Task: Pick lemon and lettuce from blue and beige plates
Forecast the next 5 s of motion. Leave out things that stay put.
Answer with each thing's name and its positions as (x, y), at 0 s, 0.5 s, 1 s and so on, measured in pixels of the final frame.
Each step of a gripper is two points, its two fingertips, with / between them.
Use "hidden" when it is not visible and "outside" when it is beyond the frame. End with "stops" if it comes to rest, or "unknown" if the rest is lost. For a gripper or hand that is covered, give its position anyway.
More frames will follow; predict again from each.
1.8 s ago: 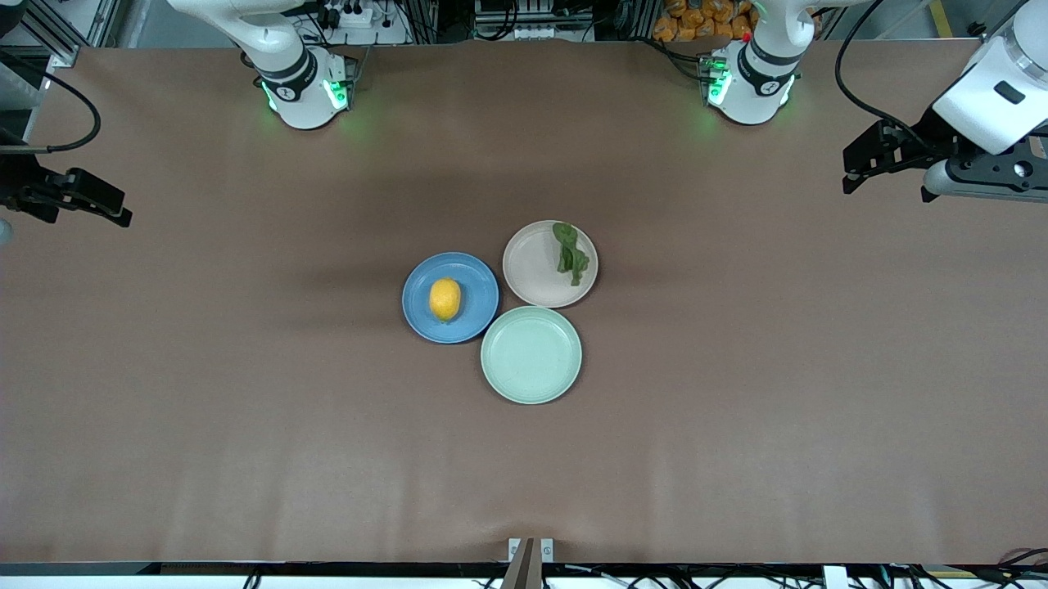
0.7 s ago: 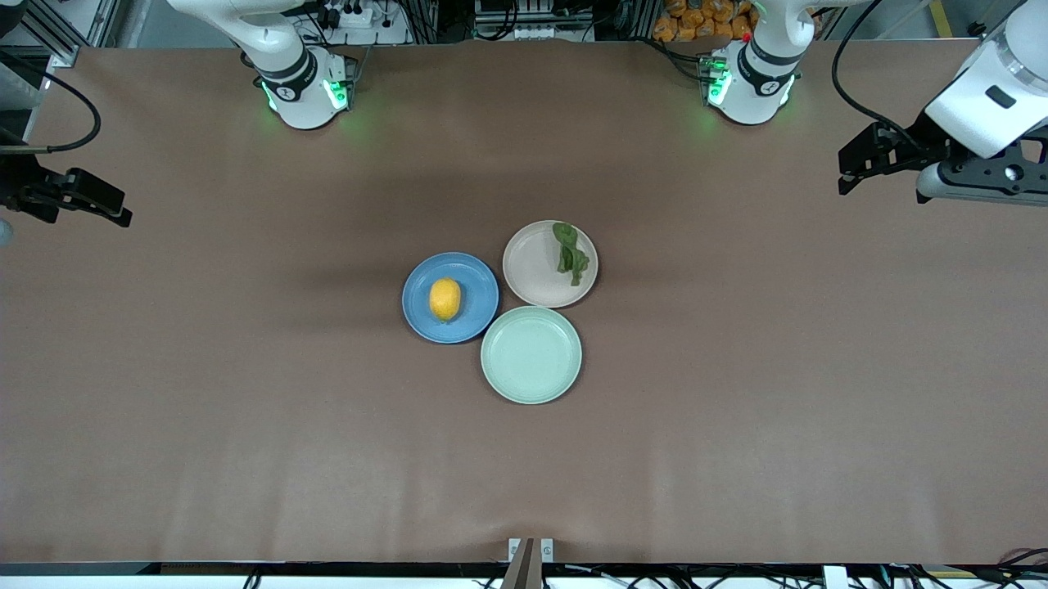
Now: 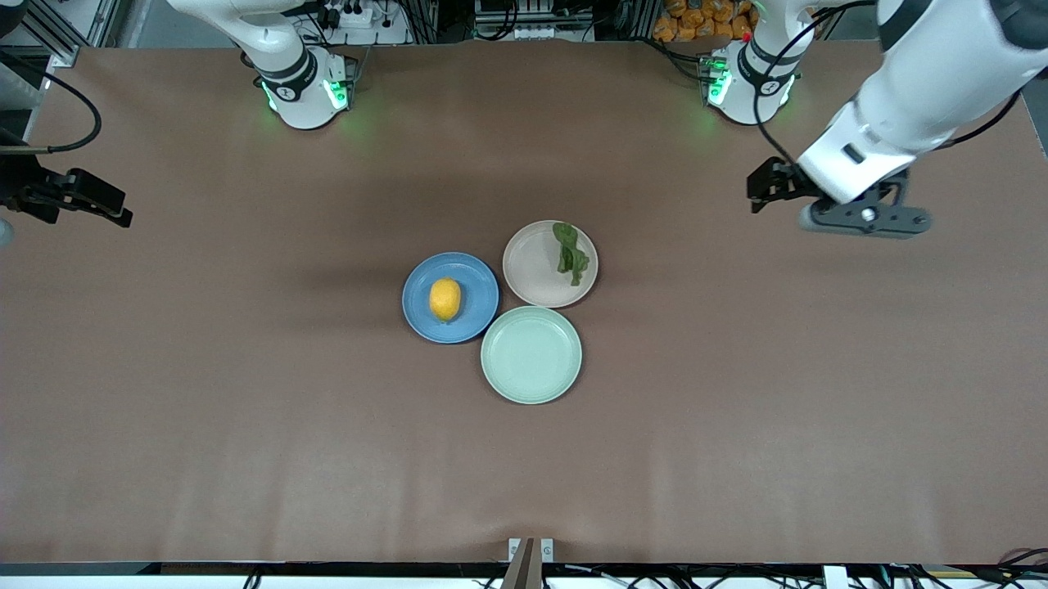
robot's left gripper: (755, 209)/(818, 215) (689, 225)/(745, 229) (615, 244)/(665, 238) (567, 264)/(610, 252) (557, 264)/(597, 251) (548, 254)/(587, 243) (549, 254)/(588, 244) (561, 254)/(574, 251) (568, 263)/(570, 262) (605, 293)/(607, 292) (665, 327)/(667, 326)
robot's right gripper: (61, 217)/(128, 221) (61, 218)/(128, 221) (61, 218)/(128, 221) (71, 219)/(138, 221) (120, 221)/(188, 217) (180, 240)/(241, 232) (254, 270)/(311, 261) (309, 294)/(363, 288) (345, 303)/(395, 298) (382, 298)/(429, 297) (405, 298)/(449, 299)

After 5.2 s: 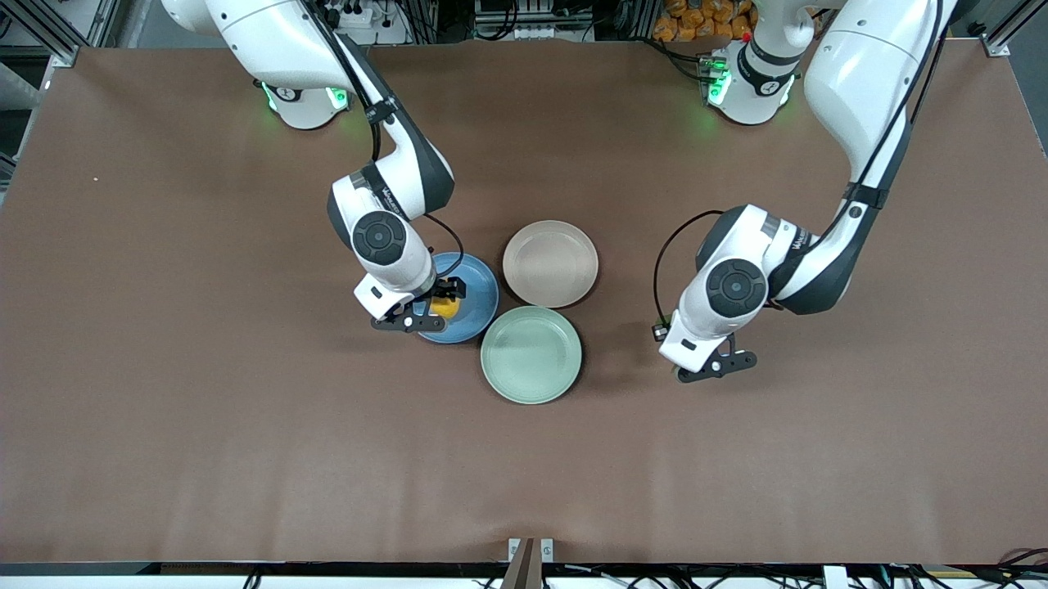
yellow lemon: (445, 299) (445, 299) (445, 299) (445, 299) (445, 299) (445, 299) (433, 305) (400, 311) (355, 317) (311, 322) (267, 330)
green lettuce leaf: (686, 339) (721, 351) (744, 356) (737, 355) stops
robot's left gripper: (679, 334)/(681, 333) (710, 346)/(712, 345) (739, 351)/(742, 351) (730, 352)/(756, 351) (718, 340)/(769, 338) (740, 301)/(791, 294) (755, 251)/(810, 243) (760, 246)/(820, 238) (782, 225)/(848, 219) (809, 189)/(879, 191) (826, 184)/(898, 185)
robot's right gripper: (406, 296)/(450, 297) (416, 297)/(459, 299) (422, 298)/(463, 300) (425, 299)/(465, 301) (429, 300)/(464, 302) (435, 300)/(459, 303) (428, 299)/(453, 303) (393, 307)/(420, 310) (356, 316)/(385, 316) (298, 321)/(328, 319) (252, 330)/(282, 326)

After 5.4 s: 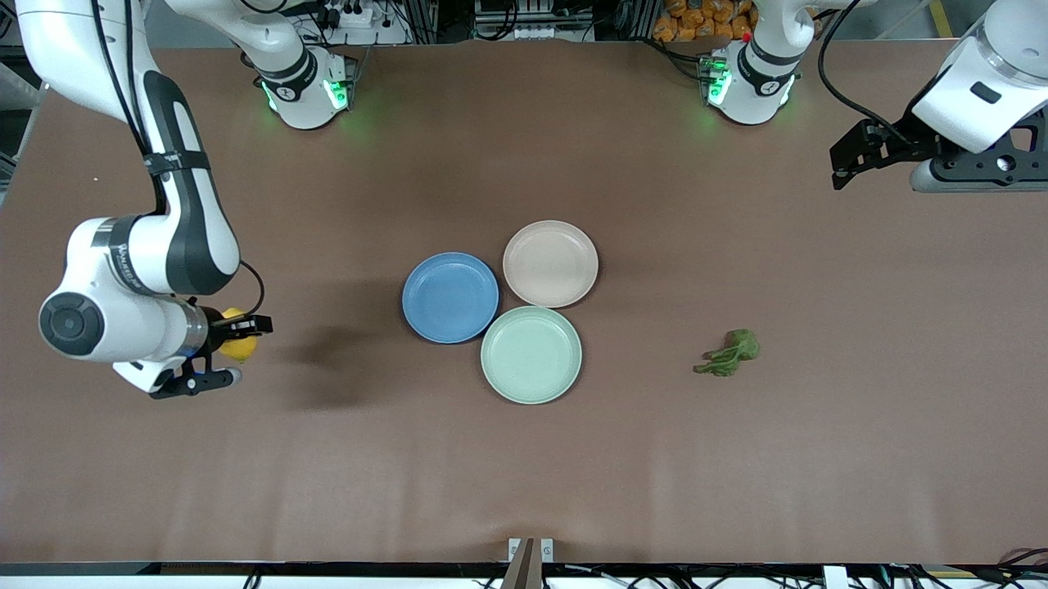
robot's right gripper: (231, 335)/(260, 330) (238, 329)/(265, 324) (236, 327)/(262, 323) (241, 334)/(266, 330) (244, 337)/(269, 333) (235, 338)/(276, 333) (235, 337)/(277, 332) (222, 344)/(266, 339) (203, 350)/(249, 343) (180, 347)/(229, 340) (157, 319)/(208, 312)

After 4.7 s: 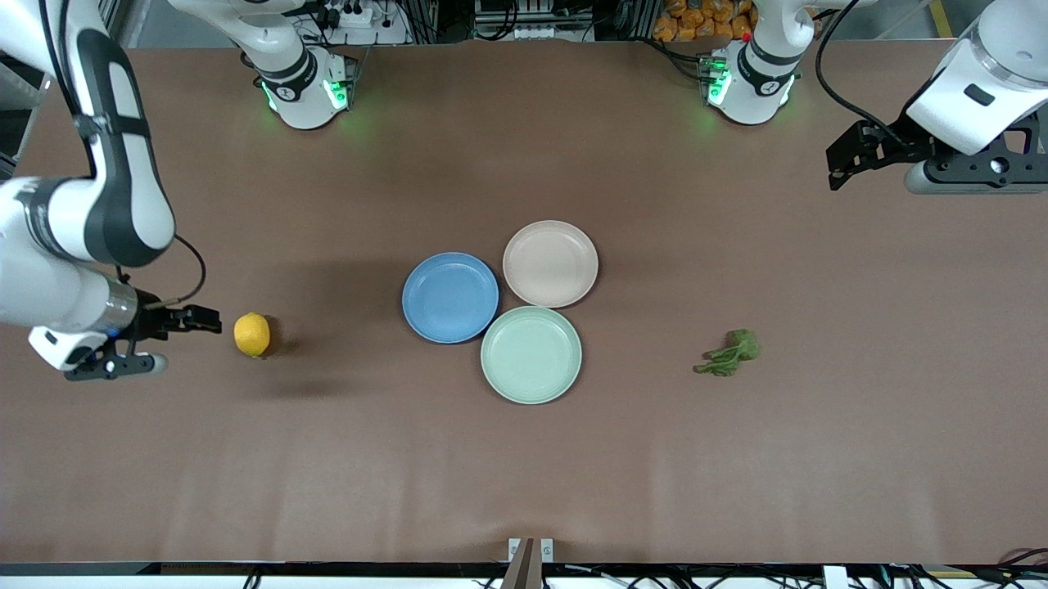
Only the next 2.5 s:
robot's right gripper: (167, 334)/(217, 328) (146, 302)/(199, 295) (127, 271)/(182, 262) (94, 231)/(157, 225) (69, 201)/(137, 198) (58, 199)/(128, 198)

